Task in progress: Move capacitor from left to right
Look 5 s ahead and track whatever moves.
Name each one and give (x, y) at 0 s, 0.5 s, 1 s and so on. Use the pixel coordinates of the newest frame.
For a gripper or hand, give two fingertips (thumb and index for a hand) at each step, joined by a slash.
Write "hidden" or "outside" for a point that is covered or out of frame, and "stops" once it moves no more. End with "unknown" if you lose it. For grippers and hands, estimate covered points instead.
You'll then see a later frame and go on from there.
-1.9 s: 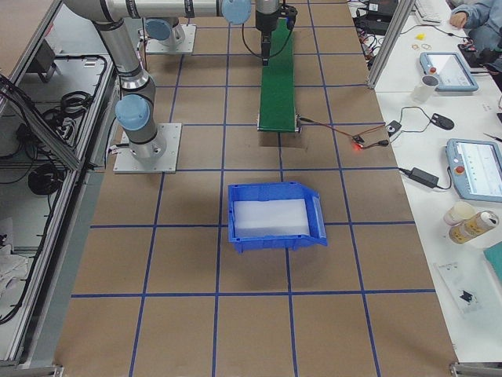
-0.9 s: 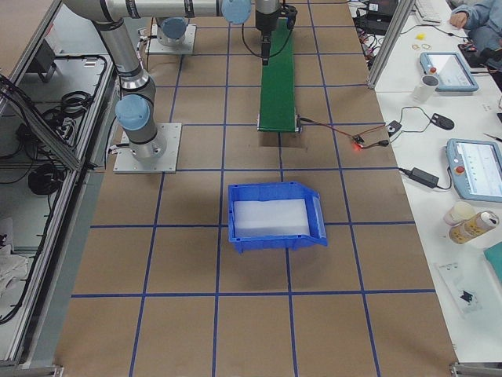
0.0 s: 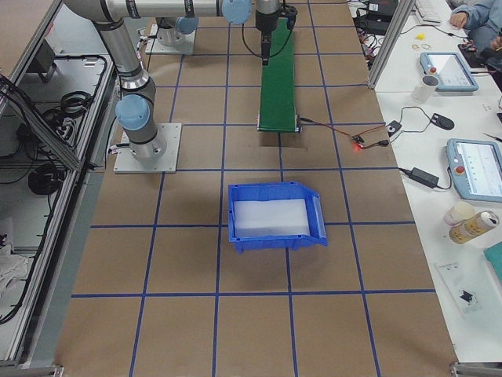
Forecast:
robot's left gripper: outside outside outside/(257, 0) outside/(256, 2) outside/(256, 2) outside/(256, 0) outside outside (277, 9)/(277, 11) (276, 18)/(276, 20) (275, 20)/(275, 23)

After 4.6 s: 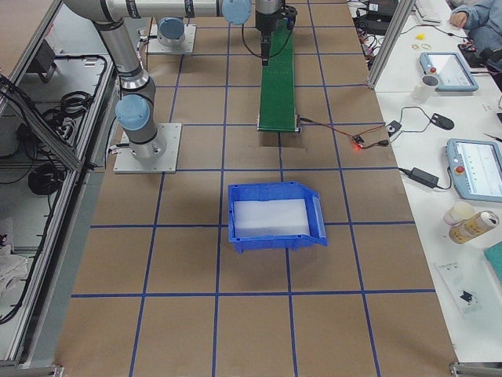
human hand: (460, 25)/(453, 26) (460, 24)/(453, 25) (460, 23)/(453, 25) (453, 25)/(446, 26) (439, 29)/(433, 30) (427, 33)/(420, 33) (429, 33)/(422, 32) (431, 33)/(425, 32) (437, 37)/(432, 36) (437, 40)/(431, 39) (429, 39)/(424, 37)
robot's left gripper: (276, 18)/(276, 21) (275, 19)/(275, 23) (270, 7)/(273, 14) outside outside stops
robot's right gripper: (266, 51)/(265, 66) (266, 52)/(265, 66) (269, 51)/(268, 66) (280, 61)/(280, 77) (279, 80)/(280, 96) (278, 88)/(280, 104) stops

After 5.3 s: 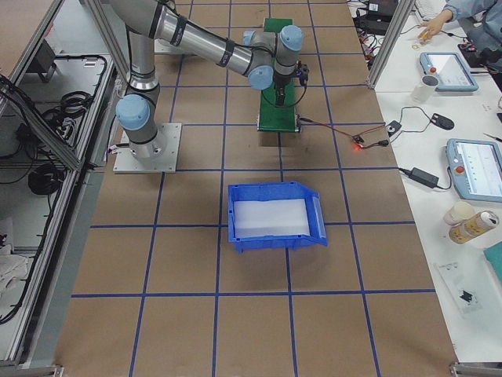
small dark capacitor: hidden hidden (276, 91) (276, 94) (275, 100) (277, 112) (281, 142) (286, 171) (287, 197) (282, 216) (280, 220)
human hand: (425, 37)/(419, 37) (424, 38)/(417, 38) (445, 21)/(440, 20) (454, 16)/(449, 15) (453, 21)/(447, 22) stops
robot's right gripper: (276, 90)/(277, 106) (276, 91)/(277, 107) (277, 89)/(277, 105) (276, 87)/(275, 103) (275, 94)/(275, 106) (276, 106)/(276, 111) (289, 116)/(290, 122) (291, 158)/(294, 165) (283, 202)/(286, 210) (278, 217)/(282, 224) (278, 191)/(287, 212)

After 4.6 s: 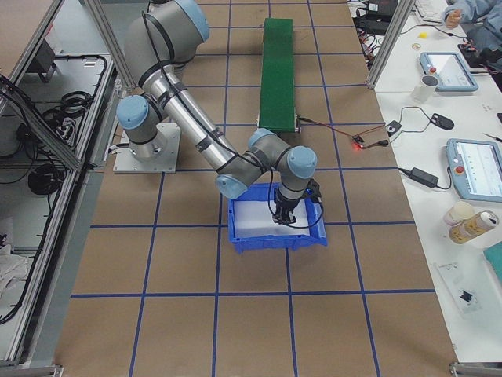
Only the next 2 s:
robot's right gripper: (279, 216)/(282, 224) (279, 179)/(288, 200) (279, 104)/(286, 122) (269, 58)/(273, 73) (265, 49)/(269, 63)

